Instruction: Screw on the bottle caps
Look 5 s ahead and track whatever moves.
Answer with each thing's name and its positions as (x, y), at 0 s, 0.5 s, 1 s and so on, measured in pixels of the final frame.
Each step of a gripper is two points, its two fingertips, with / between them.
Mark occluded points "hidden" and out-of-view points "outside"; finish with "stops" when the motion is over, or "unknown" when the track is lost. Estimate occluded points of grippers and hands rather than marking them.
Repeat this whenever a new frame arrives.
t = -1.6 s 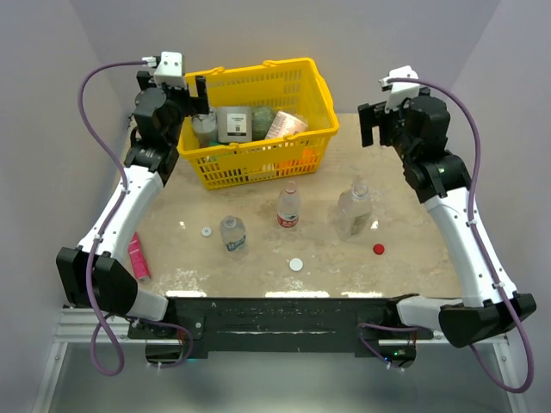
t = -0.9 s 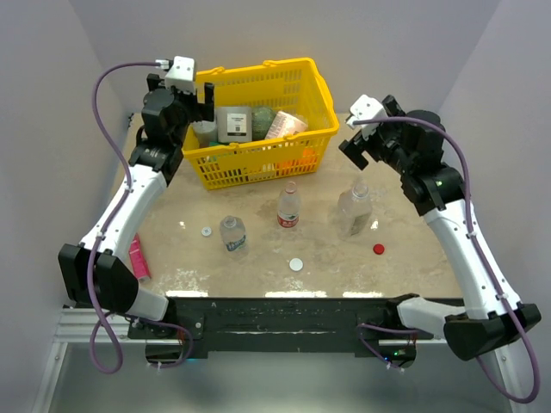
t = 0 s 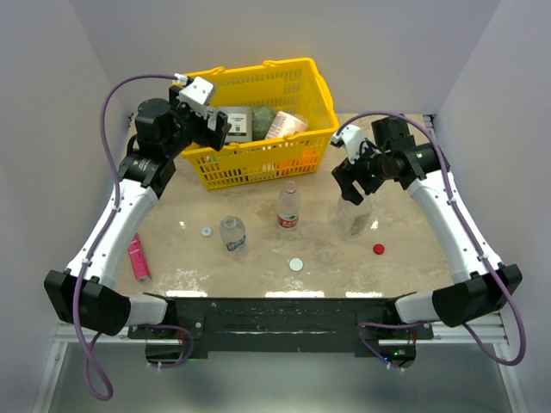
large clear bottle: (354, 211) (354, 187) (354, 163) (353, 144) (360, 161) (369, 180) (364, 192) (355, 200) (352, 207) (354, 215) (346, 215)
robot's left gripper: (202, 107)/(230, 124) (206, 109)/(234, 127) (250, 125)/(267, 154) (320, 150)/(322, 186) (336, 144)/(338, 183) (354, 160)/(350, 198) (352, 169)/(349, 205) (350, 175)/(344, 211) (357, 185)/(349, 220) (361, 195)/(352, 228) (337, 208)/(331, 242)
robot's right gripper: (345, 196)/(361, 178) (353, 198)/(364, 187) (357, 177)/(364, 165) (376, 161)/(380, 143) (381, 187)/(383, 169) (383, 207)/(382, 191) (375, 218)/(372, 203) (369, 223)/(366, 208) (367, 225)/(364, 210) (366, 229)/(362, 213) (372, 232)/(375, 193)

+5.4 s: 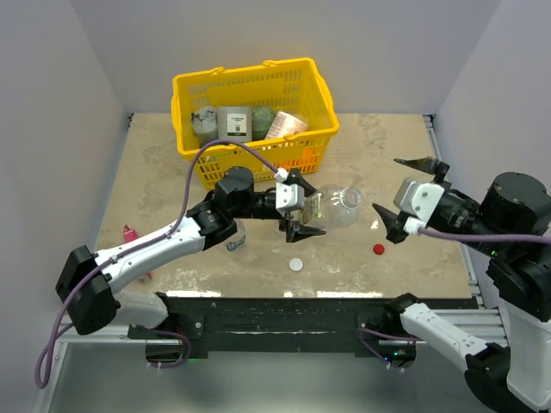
large clear bottle: (329, 206) (247, 153) (171, 123) (160, 128) (156, 129) (155, 127) (158, 128) (160, 130) (180, 140) (251, 166) (294, 250)
large white bottle cap: (296, 264) (296, 264) (296, 264) hidden hidden hidden hidden hidden hidden hidden (348, 204)
robot's left gripper: (324, 197)/(325, 230) (235, 141)/(258, 174) (157, 127)/(193, 142) (152, 132)/(188, 146) (147, 133)/(184, 147) (148, 133)/(184, 146) (150, 133)/(185, 147) (152, 135)/(187, 148) (169, 142)/(200, 159) (251, 166)/(263, 196) (286, 245)/(289, 275)
robot's right gripper: (373, 199)/(392, 158) (340, 225)/(347, 188) (318, 268)/(306, 248) (307, 277)/(293, 267) (305, 271)/(291, 260) (303, 269)/(290, 259) (303, 270)/(292, 261) (304, 272)/(293, 262) (300, 272)/(292, 264) (324, 227)/(323, 212) (352, 212)/(354, 195)

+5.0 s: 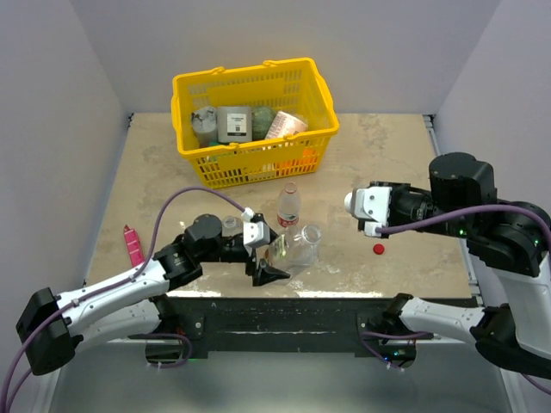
large clear bottle: (294, 250) (293, 252) (293, 253) (290, 253) (290, 255) (292, 248) (294, 243) (293, 243) (290, 241) (288, 238) (287, 235)
large white bottle cap: (350, 202) (321, 232) (311, 243) hidden (307, 249) (313, 236) (314, 227) (314, 226) (312, 223) hidden hidden
robot's left gripper: (287, 243)/(290, 273) (283, 245)/(287, 275) (283, 242)/(288, 273) (279, 244)/(284, 273) (278, 244)/(286, 273) (281, 240)/(290, 268) (281, 235)/(292, 262) (280, 235)/(291, 262) (277, 234)/(289, 261) (276, 226)/(290, 253) (274, 229)/(287, 256)
robot's right gripper: (352, 209)/(354, 192) (326, 241)/(320, 227) (320, 246)/(313, 232) (313, 248)/(305, 235) (312, 251)/(309, 238) (317, 242)/(318, 228) (319, 234)/(321, 222) (318, 234)/(321, 222) (318, 234)/(320, 221) (312, 207)/(314, 193) (347, 229)/(353, 220)

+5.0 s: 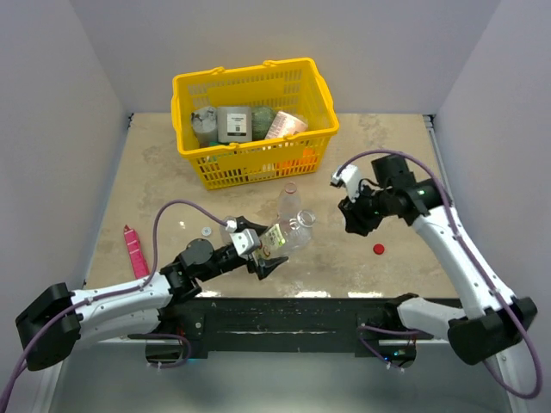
large clear bottle: (287, 235) (292, 220) (296, 219) (307, 219) (321, 220) (311, 208) (304, 198) (312, 192) (316, 190) (321, 192) (325, 191)
robot's left gripper: (274, 229)/(287, 256) (280, 215)/(294, 242) (282, 216)/(296, 244) (299, 209)/(311, 238) (317, 211)/(327, 242) (292, 199)/(307, 227) (292, 200)/(308, 224) (299, 193)/(315, 217) (304, 193)/(320, 216) (315, 194)/(330, 222) (321, 197)/(334, 226)
robot's right gripper: (347, 229)/(353, 220) (337, 245)/(345, 235) (338, 214)/(348, 194) (316, 225)/(320, 217) (309, 212)/(312, 205) (344, 174)/(359, 157) (326, 174)/(330, 152) (319, 172)/(326, 153) (314, 166)/(317, 157) stops

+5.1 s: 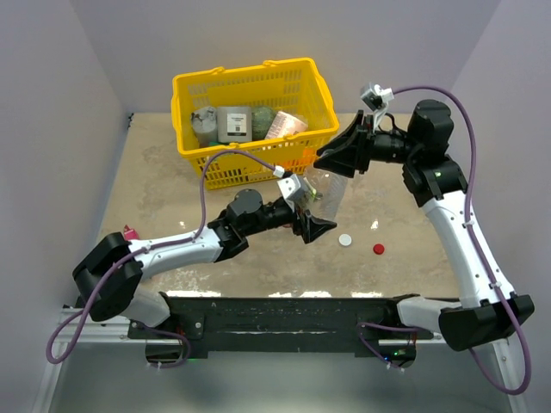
large clear bottle: (325, 190) (310, 195) (281, 198) (261, 174) (257, 168) (258, 168) (258, 168) (259, 170) (266, 193) (286, 236) (289, 237)
robot's left gripper: (323, 198)/(336, 223) (310, 208)/(321, 231) (283, 198)/(294, 227) (262, 177)/(278, 202) (261, 175)/(277, 199) (261, 176)/(278, 200) (262, 176)/(278, 200) (263, 176)/(278, 201) (268, 200)/(279, 226) (285, 236)/(291, 263) (284, 236)/(290, 262)
robot's right gripper: (314, 162)/(316, 153) (341, 133)/(351, 115) (351, 218)/(352, 199) (353, 242)/(342, 226) (348, 246)/(336, 233) (350, 249)/(339, 238) (350, 249)/(340, 239) (349, 246)/(342, 238) (342, 203)/(338, 192) (326, 188)/(324, 173) (316, 227)/(309, 214)

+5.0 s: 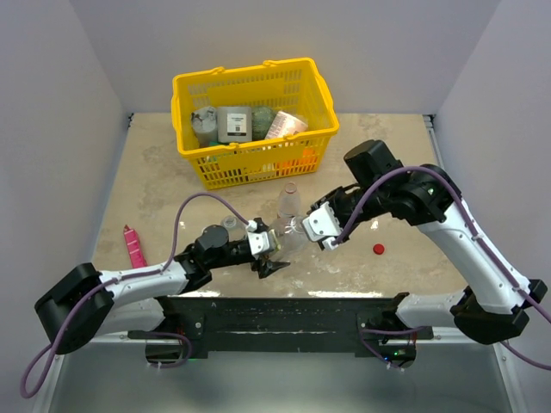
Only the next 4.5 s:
large clear bottle: (289, 237) (292, 243) (291, 246) (287, 247) (284, 249) (286, 244) (290, 237) (292, 231) (296, 238) (296, 247)
large white bottle cap: hidden hidden hidden hidden (300, 238) (302, 232) (304, 222) (306, 211) (308, 221) (311, 239)
robot's left gripper: (283, 236)/(290, 263) (285, 239)/(290, 266) (285, 241)/(290, 268) (277, 241)/(284, 266) (275, 241)/(283, 266) (278, 239)/(287, 264) (275, 239)/(287, 263) (284, 228)/(297, 252) (289, 236)/(297, 262) (289, 244)/(293, 271)
robot's right gripper: (316, 228)/(309, 215) (314, 236)/(307, 224) (316, 240)/(307, 229) (310, 241)/(302, 231) (304, 244)/(300, 232) (302, 237)/(304, 225) (302, 231)/(307, 222) (290, 210)/(301, 187) (334, 243)/(326, 209) (324, 236)/(308, 211)

